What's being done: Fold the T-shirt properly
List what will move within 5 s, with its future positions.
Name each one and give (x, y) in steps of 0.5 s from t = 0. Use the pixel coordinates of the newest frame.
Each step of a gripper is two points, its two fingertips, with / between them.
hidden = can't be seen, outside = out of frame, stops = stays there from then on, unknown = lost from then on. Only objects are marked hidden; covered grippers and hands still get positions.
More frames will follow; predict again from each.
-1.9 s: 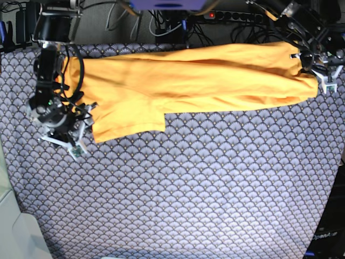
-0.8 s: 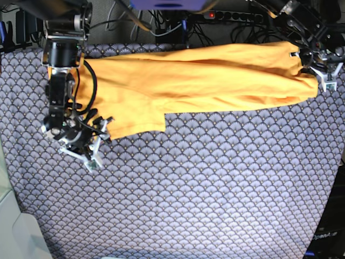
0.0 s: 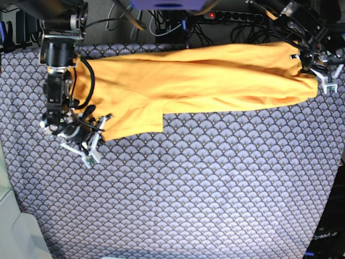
robot's left gripper: (322, 57)/(307, 58) (322, 57)/(307, 58) (323, 57)/(307, 58) (323, 57)/(307, 58) (322, 54)/(307, 55) (323, 54)/(307, 55) (323, 54)/(307, 55) (323, 54)/(307, 55) (323, 55)/(307, 55) (323, 54)/(308, 55) (339, 60)/(324, 62)
robot's right gripper: (103, 140)/(102, 140) (93, 143)/(92, 143) (96, 124)/(96, 124) (122, 93)/(121, 94) (106, 80)/(106, 81) (103, 67)/(102, 68) (85, 81)/(85, 82) (91, 88)/(90, 89) (82, 89)/(80, 91) (77, 89)/(61, 102) (71, 90)/(54, 102)

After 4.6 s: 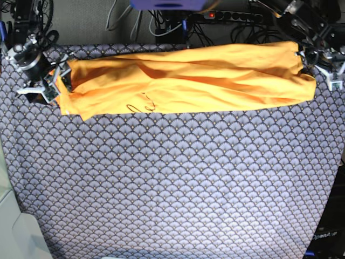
yellow T-shirt: (182, 81) (182, 81) (182, 81) (182, 81) (182, 81) (182, 82) (182, 82) (182, 81) (177, 86) (166, 89) (156, 90)
robot's left gripper: (328, 53)/(313, 55) (340, 65)/(325, 68) (326, 86)/(311, 89) (308, 87)/(292, 90) (310, 75)/(289, 80) (303, 77)/(283, 81) (289, 82)/(286, 83) (291, 76)/(288, 77) (287, 120)/(283, 120) (250, 137)/(246, 135) (207, 139)/(204, 138)
robot's right gripper: (72, 90)/(55, 103) (72, 90)/(55, 102) (73, 90)/(56, 101) (73, 89)/(56, 101) (72, 89)/(56, 101) (72, 89)/(55, 101) (72, 89)/(55, 101) (72, 90)/(55, 101) (72, 91)/(55, 102) (60, 106)/(43, 116) (60, 106)/(43, 116)

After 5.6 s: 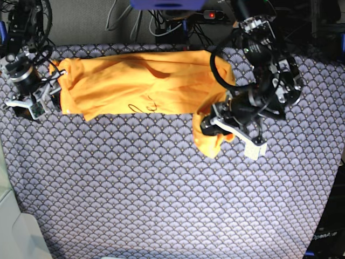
yellow T-shirt: (152, 89) (147, 87) (143, 86) (139, 85) (138, 85) (136, 85) (136, 85) (136, 84) stops
robot's left gripper: (206, 130)/(203, 131) (189, 118)/(186, 119) (175, 113)/(171, 113) (155, 107)/(152, 107) (145, 104)/(141, 105) (138, 102)/(126, 101) (174, 132)/(163, 135) (156, 112)/(156, 112) (144, 122)/(144, 122) (201, 103)/(201, 103) (206, 104)/(206, 104)
robot's right gripper: (60, 109)/(42, 119) (60, 110)/(42, 120) (60, 109)/(43, 119) (60, 109)/(43, 119) (60, 109)/(43, 120) (60, 109)/(43, 120) (60, 110)/(42, 120) (60, 110)/(42, 121) (60, 111)/(42, 122) (54, 113)/(36, 122) (41, 114)/(24, 120)

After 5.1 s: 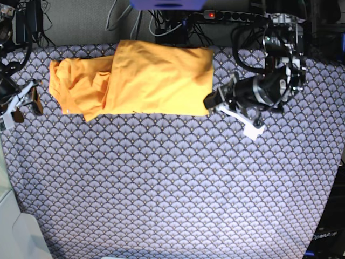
robot's left gripper: (205, 107)/(205, 107) (169, 124)/(162, 128) (210, 105)/(199, 112) (222, 101)/(212, 109) (222, 101)/(212, 109) (222, 101)/(212, 109) (222, 101)/(212, 109) (221, 100)/(212, 108) stops
robot's right gripper: (42, 114)/(25, 120) (41, 113)/(25, 120) (42, 108)/(25, 114) (55, 103)/(42, 104) (58, 94)/(45, 94) (71, 92)/(58, 92) (75, 91)/(62, 91) (76, 90)/(63, 91) (74, 92)/(71, 92) (80, 102)/(78, 103) (92, 104)/(89, 105)

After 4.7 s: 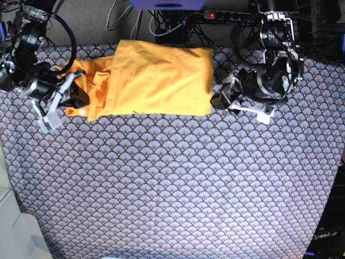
yellow T-shirt: (138, 81) (137, 81) (137, 81) (137, 81) (137, 81) (137, 81) (137, 81) (139, 81) (141, 81) (147, 86) (158, 88)
robot's left gripper: (222, 98)/(213, 106) (222, 96)/(213, 105) (222, 96)/(213, 104) (226, 95)/(217, 104) (226, 94)/(217, 102) (227, 93)/(218, 101) (227, 89)/(218, 97) (227, 90)/(218, 98) (228, 90)/(219, 98) (228, 90)/(219, 98) (253, 94)/(246, 104)
robot's right gripper: (87, 103)/(84, 104) (78, 106)/(76, 108) (67, 98)/(62, 99) (53, 91)/(42, 91) (68, 92)/(57, 93) (62, 94)/(51, 95) (69, 94)/(59, 94) (78, 84)/(67, 86) (83, 83)/(82, 84) (86, 95)/(84, 96) (114, 102)/(112, 103)

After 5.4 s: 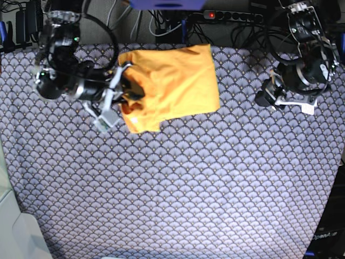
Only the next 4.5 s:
yellow T-shirt: (168, 85) (174, 83) (179, 82) (180, 82) (182, 82) (184, 80) stops
robot's left gripper: (264, 94)/(257, 104) (264, 91)/(257, 101) (273, 90)/(267, 101) (273, 92)/(267, 102) (273, 92)/(267, 103) (273, 92)/(267, 103) (284, 96)/(279, 107) stops
robot's right gripper: (142, 95)/(140, 97) (170, 91)/(169, 92) (192, 75)/(191, 77) (196, 79)/(195, 80) (218, 71)/(212, 82) (216, 86)/(211, 101) (205, 82)/(199, 95) (211, 81)/(205, 92) (216, 88)/(210, 97) (212, 92)/(206, 100)

